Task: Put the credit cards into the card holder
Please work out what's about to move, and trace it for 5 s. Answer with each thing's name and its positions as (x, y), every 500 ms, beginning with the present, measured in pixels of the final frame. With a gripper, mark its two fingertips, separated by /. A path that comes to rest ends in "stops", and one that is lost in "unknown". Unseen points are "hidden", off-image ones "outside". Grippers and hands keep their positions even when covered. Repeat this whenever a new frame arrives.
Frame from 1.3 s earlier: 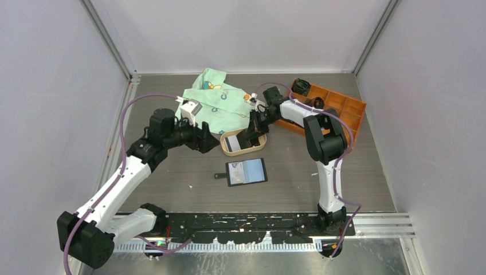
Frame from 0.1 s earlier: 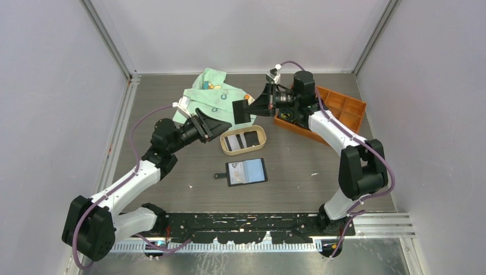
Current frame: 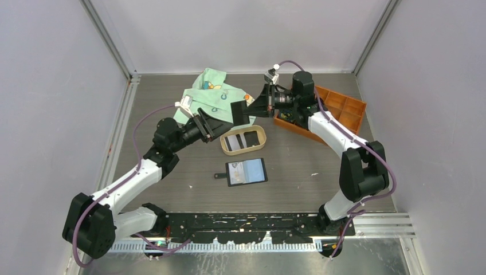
black credit card: (240, 112) (241, 123) (242, 135) (243, 144) (244, 149) (245, 155) (245, 160) (242, 165) (237, 169) (234, 168) (232, 167)
robot's left gripper: (230, 128)/(233, 124) (240, 126)/(240, 126) (242, 147)/(242, 147) (242, 152)/(242, 152) (244, 154)/(244, 155) (238, 149)/(241, 154) (242, 152)/(243, 154) (243, 155)/(243, 155) (231, 167)/(231, 167) (228, 160)/(228, 160) (226, 159)/(226, 159)
robot's right gripper: (243, 113)/(243, 113) (244, 123)/(246, 123) (250, 141)/(251, 136) (251, 143)/(251, 139) (245, 150)/(245, 149) (246, 156)/(246, 156) (246, 161)/(246, 161) (247, 166)/(246, 161) (270, 162)/(271, 156) (268, 164)/(268, 160) (261, 167)/(261, 163)

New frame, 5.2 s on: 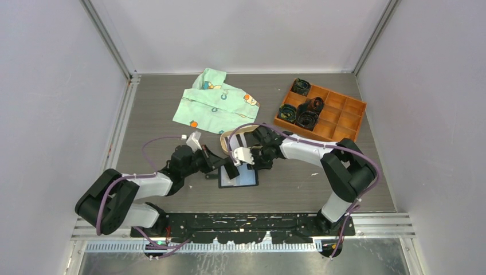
black credit card: (231, 168) (230, 171) (229, 173) (230, 177) (233, 178) (235, 178) (236, 177) (236, 177) (237, 178) (238, 178) (241, 177)
robot's left gripper: (225, 161)/(226, 160) (224, 163)/(224, 163) (223, 165)/(224, 165) (224, 171)/(224, 171) (227, 171)/(228, 171) (230, 171)/(230, 171) (232, 170)/(232, 170) stops
robot's right gripper: (258, 169)/(257, 164) (256, 170)/(255, 165) (255, 170)/(254, 165) (254, 170)/(253, 166) (254, 171)/(253, 166) (254, 171)/(253, 166) (255, 171)/(253, 162) (255, 168)/(253, 162) (227, 184)/(227, 184) (228, 178)/(228, 178) (233, 175)/(233, 175)

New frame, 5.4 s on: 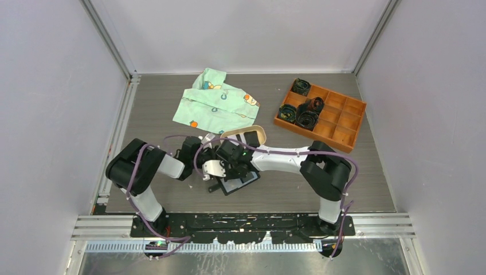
robot's left gripper: (233, 170)/(236, 168) (227, 166)/(231, 164) (218, 165)/(221, 165) (213, 178)/(217, 176) (217, 178)/(221, 176) (219, 174)/(223, 173) (220, 172)/(224, 171) (218, 173)/(222, 171) (217, 168)/(220, 167) (222, 169)/(224, 168) (221, 168)/(224, 167)
robot's right gripper: (236, 173)/(236, 173) (240, 180)/(239, 178) (246, 164)/(247, 159) (245, 167)/(248, 164) (246, 168)/(250, 166) (247, 167)/(251, 165) (246, 164)/(250, 163) (243, 161)/(245, 161) (241, 161)/(243, 162) (236, 165)/(239, 166) (232, 173)/(235, 174)

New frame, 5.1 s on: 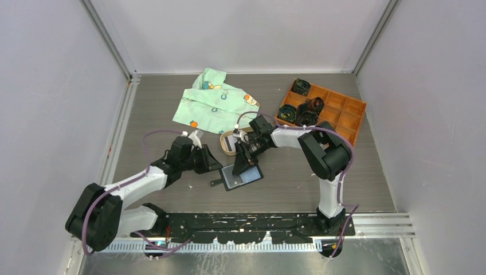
robot's left gripper: (219, 167)/(222, 166) (210, 144)/(222, 141) (218, 94)/(212, 94) (218, 93)/(209, 91) (212, 90)/(205, 88) (211, 88)/(205, 86) (202, 93)/(214, 94) (203, 125)/(220, 124) (208, 137)/(220, 135) (216, 144)/(223, 142) (218, 146)/(224, 144)
robot's right gripper: (233, 173)/(236, 174) (253, 147)/(255, 144) (264, 141)/(268, 138) (264, 142)/(267, 138) (246, 131)/(250, 127) (241, 132)/(246, 130) (236, 132)/(242, 131) (233, 134)/(239, 134) (233, 139)/(238, 139) stops

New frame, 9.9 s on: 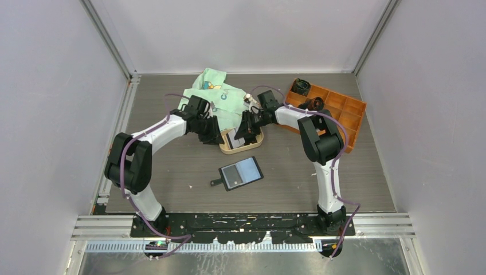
silver-white credit card: (236, 139) (238, 139) (239, 138) (241, 134) (243, 123) (247, 128) (248, 145) (248, 148) (248, 157) (248, 165) (247, 167)
robot's left gripper: (220, 144)/(224, 142) (220, 144)/(224, 142) (220, 144)/(224, 142) (220, 143)/(225, 142) (222, 130)/(225, 130) (212, 136)/(219, 140) (239, 150)/(244, 158) (247, 151)/(248, 152) (243, 159)/(244, 160) (246, 170)/(246, 171) (245, 171)/(246, 172)
robot's right gripper: (235, 139)/(236, 139) (237, 138)/(239, 139) (239, 137)/(241, 138) (242, 137)/(242, 137) (242, 124)/(242, 124) (249, 129)/(249, 129) (248, 145)/(248, 145) (248, 149)/(248, 149) (254, 162)/(251, 151) (254, 167)/(251, 157) (252, 165)/(250, 160)

